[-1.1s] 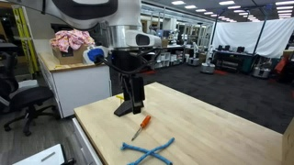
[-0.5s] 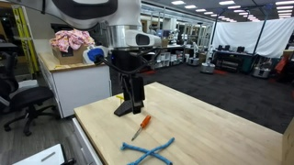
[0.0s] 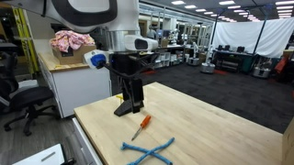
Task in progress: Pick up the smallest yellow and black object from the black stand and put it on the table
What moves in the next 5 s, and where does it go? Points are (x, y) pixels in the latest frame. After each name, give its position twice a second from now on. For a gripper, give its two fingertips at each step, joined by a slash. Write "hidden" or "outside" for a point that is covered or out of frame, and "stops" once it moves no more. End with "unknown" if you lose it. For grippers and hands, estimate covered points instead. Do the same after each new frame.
gripper: (138, 112)/(128, 101) (128, 111)/(119, 100) (121, 106)/(110, 98) (116, 102)/(104, 97) (115, 105)/(103, 100) (116, 104)/(104, 100) (115, 103)/(104, 99) (120, 102)/(109, 97) (124, 102)/(113, 98) (126, 105)/(117, 101) (124, 105)/(121, 104)

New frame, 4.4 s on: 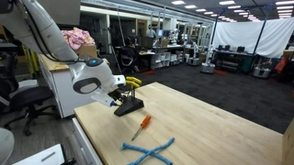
small yellow and black T-handle hex key: (121, 100) (122, 101) (122, 100) (123, 96) (124, 93) (124, 100) (124, 106) (123, 109) (123, 113) (125, 125) (127, 126)
gripper: (126, 104)/(116, 100) (125, 105)/(121, 104) (123, 104)/(122, 104) (124, 103)/(123, 102) (125, 93)/(124, 93) (135, 112)/(134, 112) (134, 118)/(133, 117) (125, 109)/(124, 109) (124, 112)/(123, 112) (127, 127)/(126, 126) (130, 126)/(126, 123)

